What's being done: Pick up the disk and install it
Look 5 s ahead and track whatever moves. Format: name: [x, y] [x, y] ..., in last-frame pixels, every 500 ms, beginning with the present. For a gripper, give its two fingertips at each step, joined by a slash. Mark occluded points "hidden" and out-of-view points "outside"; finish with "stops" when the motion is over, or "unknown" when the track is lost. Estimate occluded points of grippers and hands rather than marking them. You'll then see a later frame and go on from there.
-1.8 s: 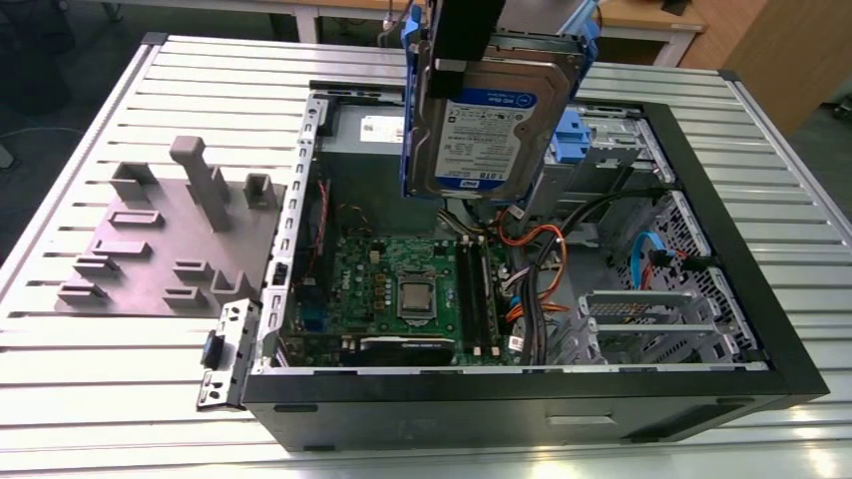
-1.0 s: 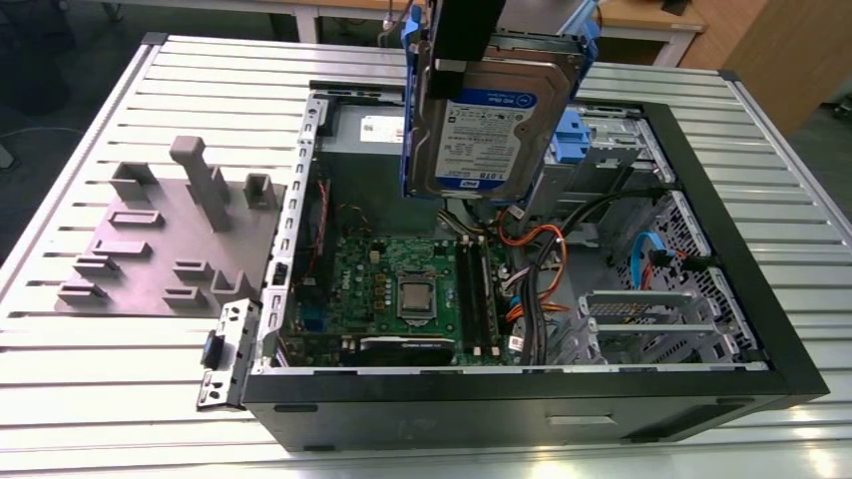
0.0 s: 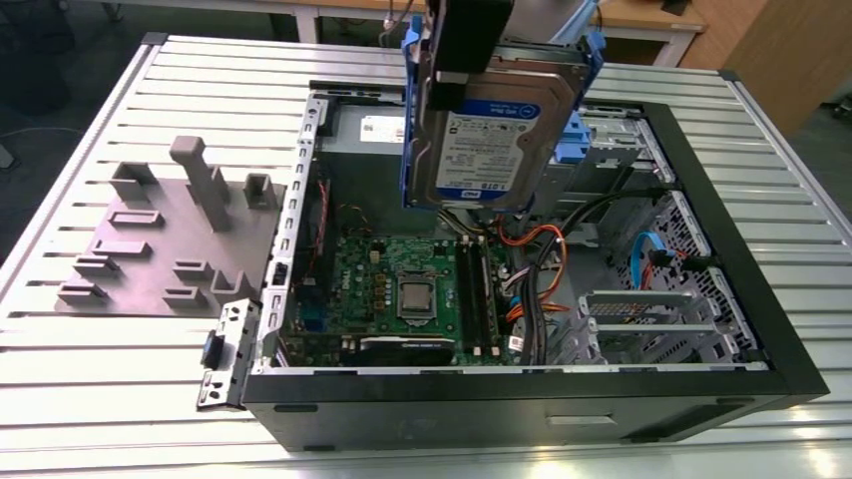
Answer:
hard drive in blue caddy: [490, 128] [494, 133] [503, 136] [519, 138] [526, 139] [526, 140] [526, 141] [527, 145] [531, 158] [539, 168] [550, 175]
gripper: [447, 77]/[448, 103] [448, 84]/[449, 110] [458, 87]/[460, 114] [477, 88]/[480, 115] [483, 89]/[486, 116] [483, 91]/[486, 118] [483, 91]/[486, 118] [484, 94]/[487, 121] [486, 107]/[490, 135] [490, 123]/[494, 153] [506, 132]/[511, 164]

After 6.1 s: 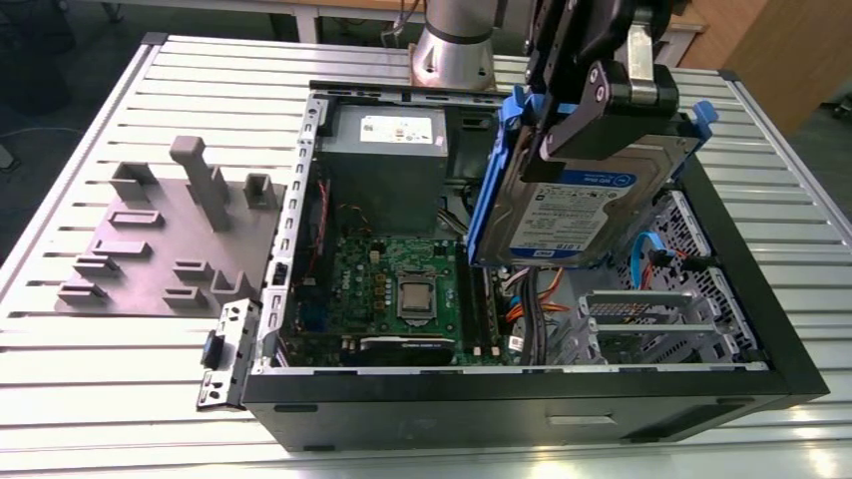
hard drive in blue caddy: [575, 190] [577, 191] [578, 191] [580, 191] [582, 192] [586, 192] [590, 192] [594, 193] [602, 199] [611, 207] [621, 215]
gripper: [533, 140]/[540, 171] [533, 141]/[540, 172] [534, 141]/[541, 173] [538, 141]/[544, 173] [541, 141]/[548, 173] [544, 142]/[552, 173] [548, 142]/[556, 173] [553, 142]/[561, 174] [559, 144]/[567, 175] [565, 155]/[574, 188] [576, 167]/[585, 201]

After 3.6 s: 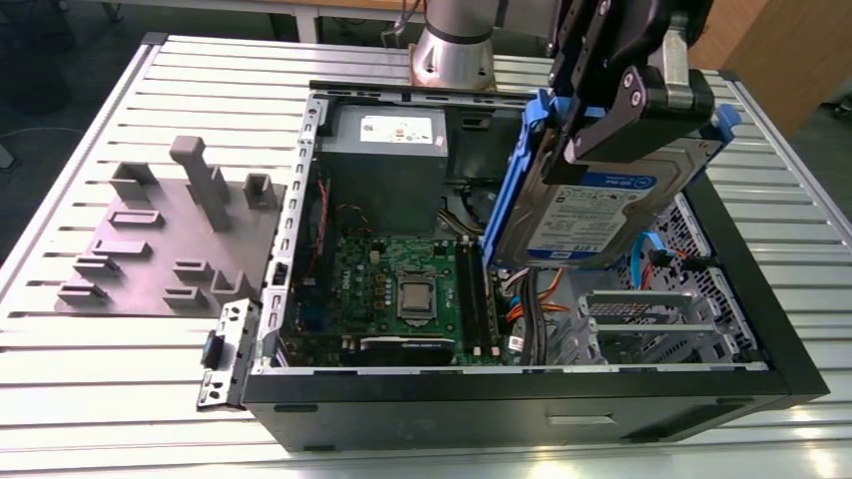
hard drive in blue caddy: [595, 193] [604, 201] [613, 208] [622, 216] [633, 223] [647, 226] [661, 230] [673, 232] [680, 234] [688, 238] [700, 243]
gripper: [554, 142]/[562, 174] [560, 145]/[568, 177] [567, 158]/[576, 191] [579, 169]/[588, 203] [596, 174]/[607, 208] [612, 178]/[624, 212] [627, 182]/[640, 216] [642, 185]/[655, 219] [652, 188]/[666, 222] [663, 192]/[677, 226] [676, 196]/[691, 229]

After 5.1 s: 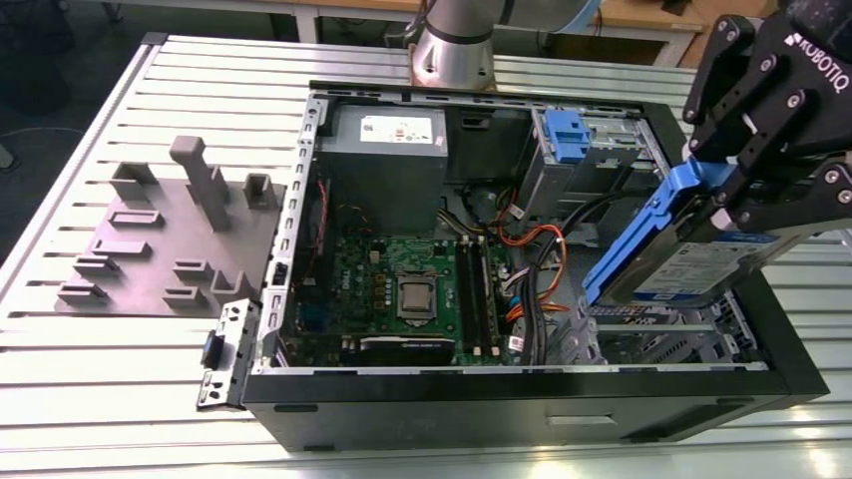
hard drive in blue caddy: [703, 243] [706, 245] [707, 247] [705, 251] [702, 254] [700, 257] [698, 259] [697, 260] [694, 261] [691, 262] [687, 265]
gripper: [679, 197]/[694, 230] [686, 198]/[701, 232] [686, 202]/[701, 235] [686, 207]/[700, 241] [684, 212]/[698, 245] [682, 215]/[696, 249] [680, 218]/[695, 251] [679, 220]/[693, 253] [677, 223]/[691, 256] [674, 226]/[688, 259] [670, 231]/[683, 263]

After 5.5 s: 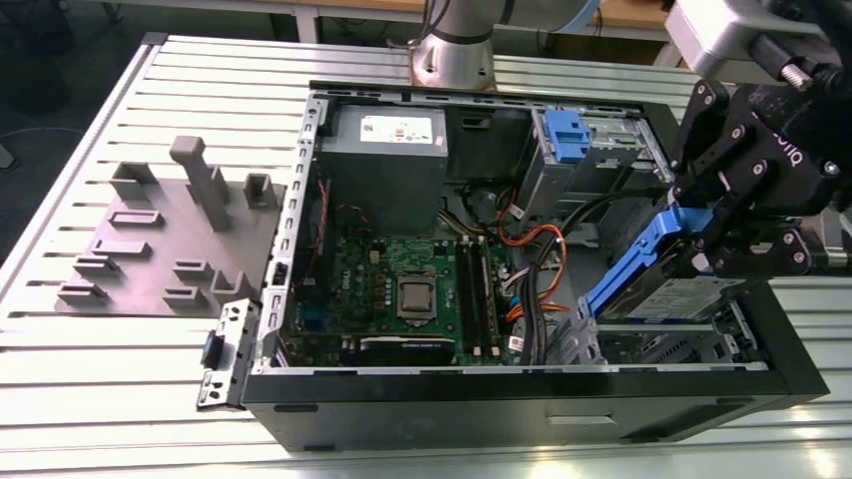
hard drive in blue caddy: [683, 267] [680, 269] [677, 271] [676, 272] [675, 274] [666, 284] [655, 297] [644, 309] [635, 319] stops
gripper: [666, 235]/[679, 268] [663, 240]/[675, 272] [661, 242]/[673, 274] [661, 242]/[673, 274] [661, 242]/[673, 274] [658, 240]/[673, 280] [652, 247]/[667, 287] [648, 260]/[658, 287] [646, 278]/[647, 281] [641, 285]/[641, 286] [636, 291]/[636, 292]

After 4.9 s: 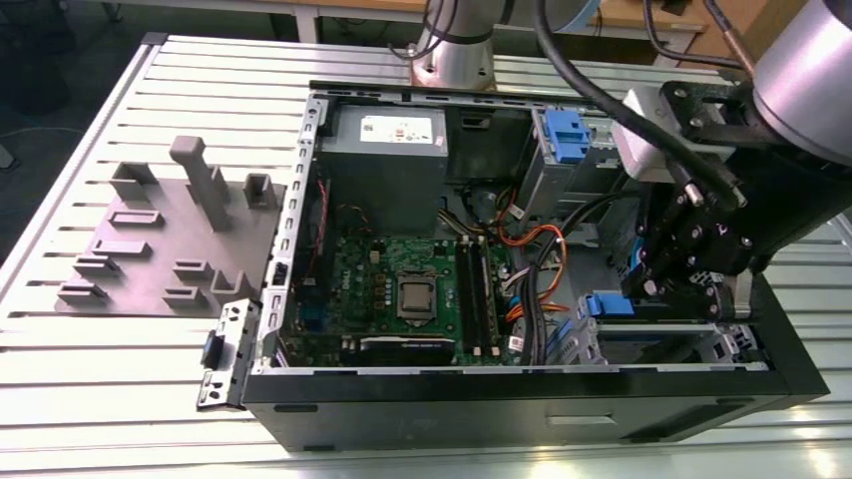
gripper: [637, 290]/[637, 291] [632, 295]/[632, 296] [631, 297]/[631, 297] [631, 297]/[631, 298] [632, 297]/[632, 298] [639, 297]/[639, 298] [650, 297]/[650, 298] [653, 297]/[653, 298] [656, 294]/[656, 294] stops

